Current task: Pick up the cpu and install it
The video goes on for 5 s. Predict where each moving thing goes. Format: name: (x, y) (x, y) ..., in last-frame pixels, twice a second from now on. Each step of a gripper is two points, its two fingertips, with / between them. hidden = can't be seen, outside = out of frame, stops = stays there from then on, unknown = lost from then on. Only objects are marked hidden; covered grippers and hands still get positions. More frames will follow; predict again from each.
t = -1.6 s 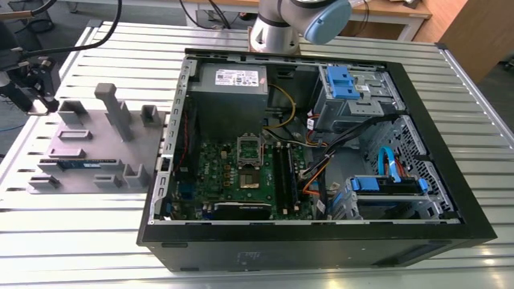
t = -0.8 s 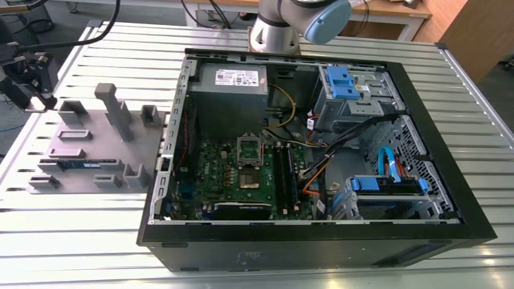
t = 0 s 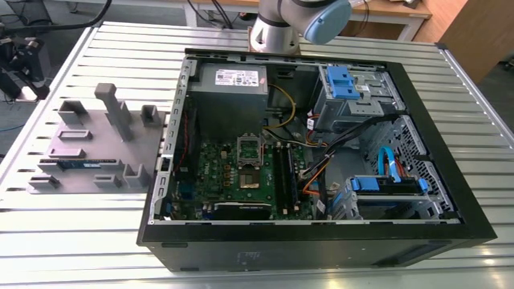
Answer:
square silver CPU chip: (27, 94) (22, 89) (18, 84) (14, 79) (13, 78) (11, 76) (8, 72) (7, 71) (8, 71) (11, 71) (16, 71)
gripper: (49, 103)/(25, 103) (44, 97)/(20, 97) (40, 92)/(15, 92) (38, 89)/(13, 89) (38, 89)/(13, 89) (35, 86)/(10, 86) (32, 82)/(7, 82) (32, 82)/(6, 82) (34, 82)/(8, 82) (38, 82)/(12, 82) (42, 82)/(16, 82)

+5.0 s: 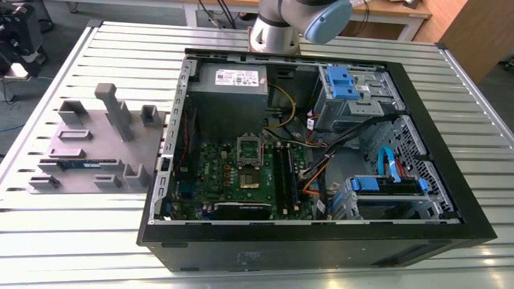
square silver CPU chip: (16, 71) (21, 71) (27, 72) (33, 72) (39, 72) (45, 72) (50, 73) (51, 73) (52, 73) (57, 73) (62, 74)
gripper: (42, 82)/(16, 82) (46, 82)/(21, 82) (51, 83)/(26, 82) (57, 83)/(32, 82) (63, 83)/(38, 83) (69, 83)/(44, 83) (73, 83)/(48, 83) (73, 83)/(48, 83) (74, 83)/(48, 83) (78, 83)/(53, 83) (84, 83)/(59, 83)

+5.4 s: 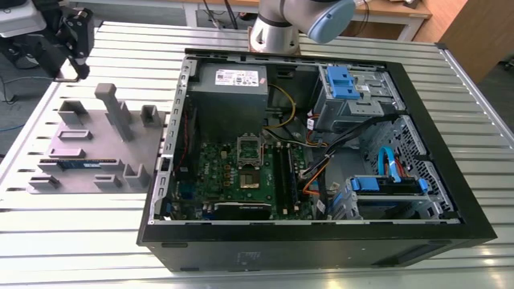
square silver CPU chip: (66, 74) (76, 74) (86, 75) (95, 75) (105, 75) (115, 76) (123, 77) (131, 77) (133, 77) (135, 77) (137, 77)
gripper: (89, 83)/(64, 83) (97, 83)/(72, 83) (106, 84)/(81, 84) (116, 84)/(91, 84) (126, 84)/(101, 84) (134, 84)/(109, 84) (142, 85)/(118, 84) (148, 85)/(124, 85) stops

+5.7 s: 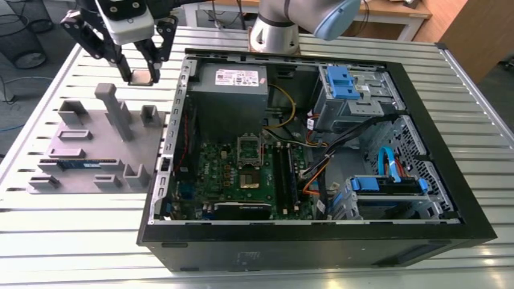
square silver CPU chip: (141, 77) (150, 78) (159, 78) (166, 78) (172, 79) (180, 79) (188, 79) (196, 79) (205, 80) (216, 80) (226, 81)
gripper: (160, 85)/(135, 85) (169, 85)/(145, 85) (177, 85)/(153, 85) (183, 85)/(159, 85) (189, 85)/(165, 85) (195, 85)/(171, 85) (201, 85)/(178, 85) (210, 86)/(186, 85) (223, 86)/(199, 86) (232, 86)/(209, 86) (241, 86)/(218, 86)

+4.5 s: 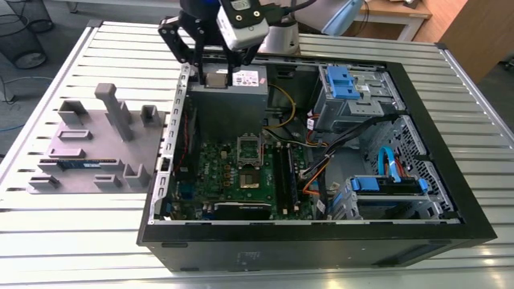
square silver CPU chip: (216, 80) (226, 81) (232, 81) (235, 81) (236, 82) (236, 83) (236, 86) (236, 86) (236, 88) (236, 93) (237, 98)
gripper: (232, 86)/(209, 86) (241, 86)/(218, 86) (248, 86)/(225, 86) (249, 86)/(226, 86) (249, 86)/(226, 86) (249, 89)/(226, 89) (249, 91)/(226, 91) (249, 91)/(226, 91) (249, 93)/(226, 93) (250, 97)/(226, 97) (250, 102)/(227, 102)

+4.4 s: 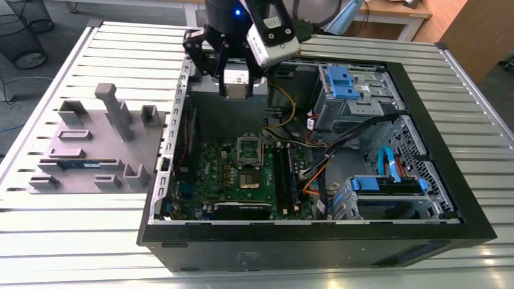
square silver CPU chip: (236, 92) (237, 97) (237, 101) (238, 107) (240, 113) (243, 117) (247, 118) (251, 122) (253, 126) (254, 131) (254, 134)
gripper: (249, 97)/(226, 96) (250, 101)/(227, 101) (251, 107)/(228, 107) (252, 113)/(229, 112) (253, 118)/(230, 118) (257, 121)/(234, 121) (261, 123)/(239, 123) (265, 126)/(243, 126) (267, 131)/(245, 131) (268, 136)/(246, 136) (268, 138)/(246, 138)

